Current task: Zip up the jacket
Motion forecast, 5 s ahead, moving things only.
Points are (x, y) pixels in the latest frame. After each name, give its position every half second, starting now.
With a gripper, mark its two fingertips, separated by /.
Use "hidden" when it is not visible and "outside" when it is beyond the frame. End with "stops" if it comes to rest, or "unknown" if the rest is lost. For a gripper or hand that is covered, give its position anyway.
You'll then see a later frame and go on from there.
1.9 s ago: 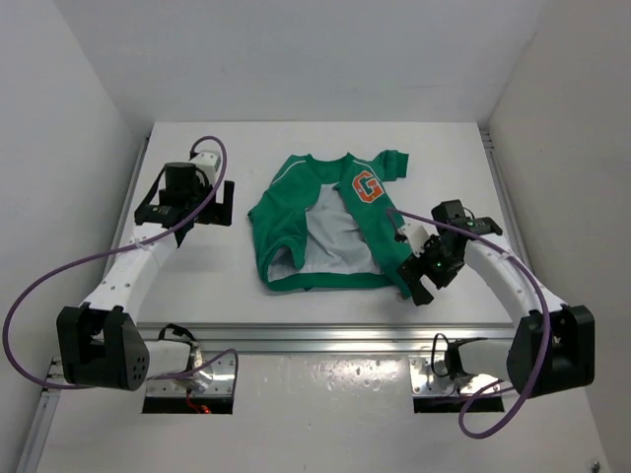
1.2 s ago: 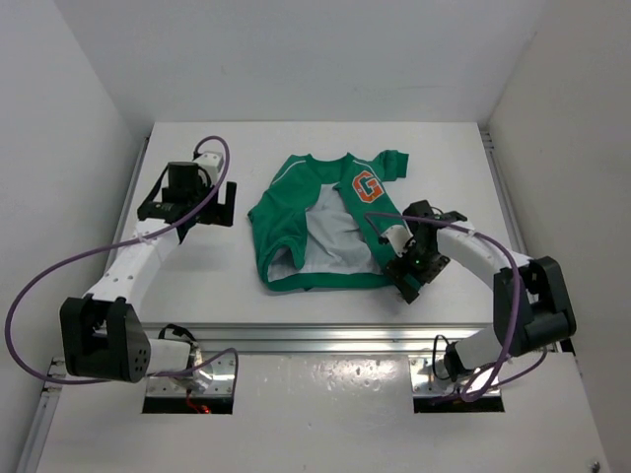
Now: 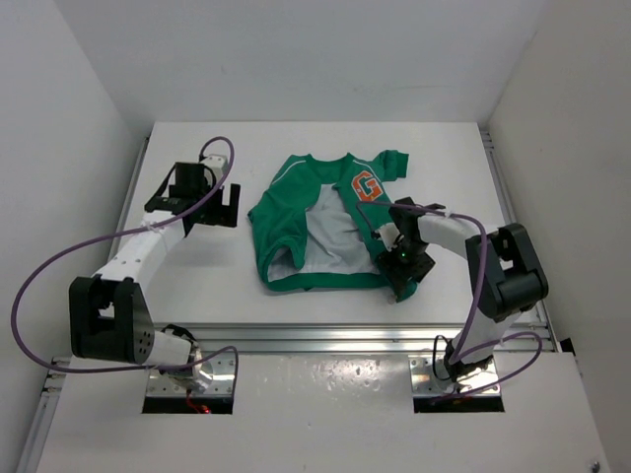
robot's left gripper: (203, 212)/(236, 218) (205, 214)/(237, 219) (211, 219)/(242, 226) (254, 231)/(281, 247) (274, 233)/(300, 253) (280, 243)/(300, 269) (283, 250)/(294, 266) (289, 252)/(303, 274) (297, 246)/(310, 266) (294, 252)/(300, 259) (256, 243)/(256, 243)
robot's right gripper: (399, 295)/(416, 282) (401, 289)/(406, 285) (388, 279)/(389, 279) (374, 276)/(374, 276) (373, 275)/(374, 275) (376, 274)/(376, 274) stops

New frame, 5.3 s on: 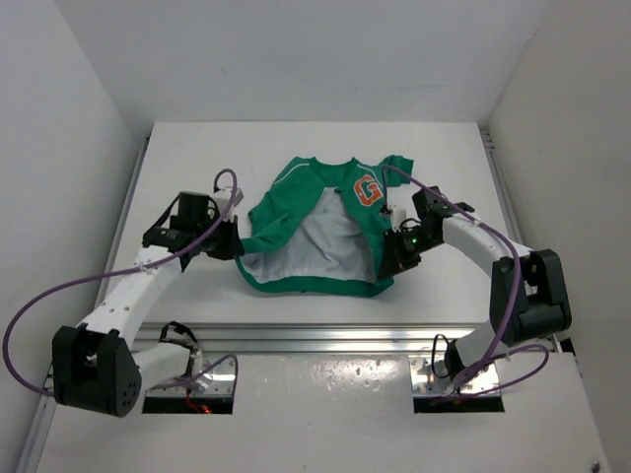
robot's left gripper: (244, 251)/(244, 251) (237, 272)/(243, 276) (241, 237)/(253, 250) (248, 253)/(259, 270) (250, 250)/(259, 265) (247, 259)/(253, 272) (246, 267)/(251, 277) (245, 271)/(249, 279) (241, 271)/(244, 277) (249, 270)/(249, 270) (282, 233)/(282, 233)
robot's right gripper: (380, 277)/(380, 277) (383, 277)/(384, 277) (383, 278)/(384, 277) (387, 277)/(387, 277) (389, 277)/(390, 277) (391, 278)/(391, 278) (391, 277)/(392, 277) (391, 277)/(392, 277) (393, 276)/(393, 276) (391, 275)/(392, 275) (377, 253)/(377, 253)

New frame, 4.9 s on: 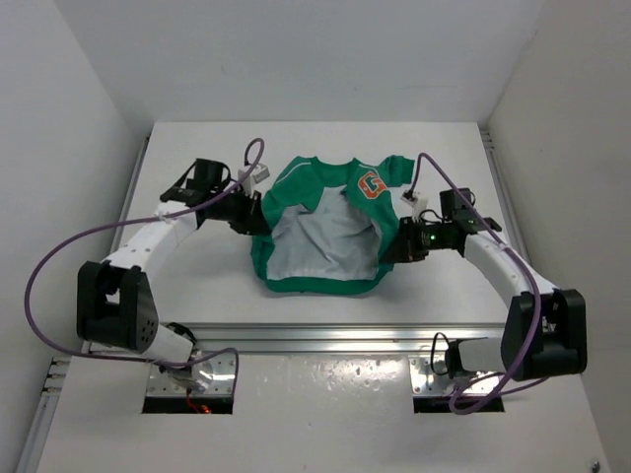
robot's left gripper: (271, 231)/(271, 231) (302, 212)/(302, 212) (310, 181)/(310, 181) (308, 198)/(308, 198) (313, 192)/(313, 192) (315, 187)/(315, 187) (317, 185)/(317, 185) (315, 181)/(315, 181) (324, 190)/(324, 190) (320, 181)/(320, 181) (319, 183)/(319, 183)
robot's right gripper: (381, 260)/(381, 260) (354, 231)/(355, 231) (340, 206)/(340, 206) (341, 224)/(341, 223) (350, 232)/(350, 231) (332, 208)/(332, 207) (330, 202)/(330, 201) (333, 199)/(333, 198) (332, 195)/(332, 195) stops

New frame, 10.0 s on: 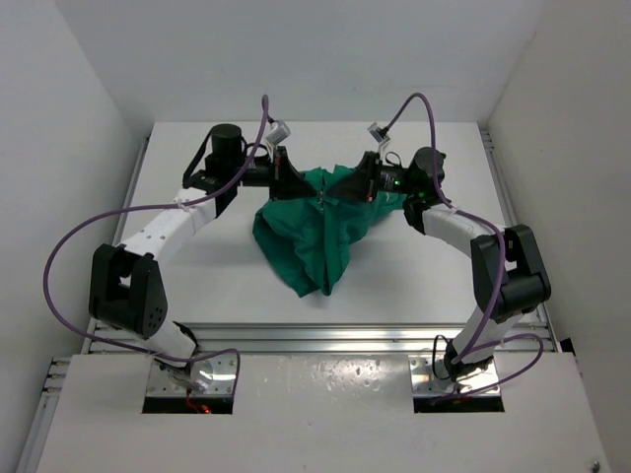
robot's right gripper: (328, 189)/(328, 189) (328, 188)/(328, 187) (329, 185)/(329, 185) (329, 188)/(329, 188) (329, 188)/(329, 187) (329, 187)/(329, 187) (327, 189)/(327, 187) (327, 189)/(327, 188) (325, 184)/(325, 184) (325, 181)/(325, 181) (327, 176)/(327, 176)

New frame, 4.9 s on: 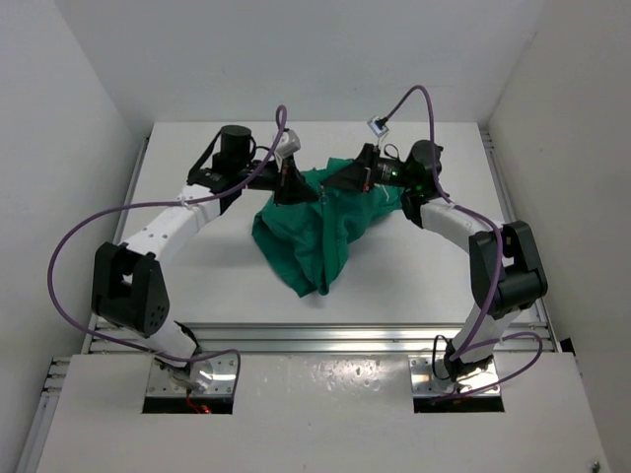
robot's left gripper: (319, 196)/(319, 198) (301, 198)/(305, 209) (298, 186)/(304, 203) (309, 195)/(312, 209) (311, 192)/(315, 205) (314, 189)/(317, 201) stops
robot's right gripper: (326, 179)/(326, 179) (331, 169)/(331, 169) (329, 169)/(329, 169) (325, 172)/(325, 172) (322, 173)/(322, 173) (318, 177)/(318, 177) (317, 177)/(317, 177) stops

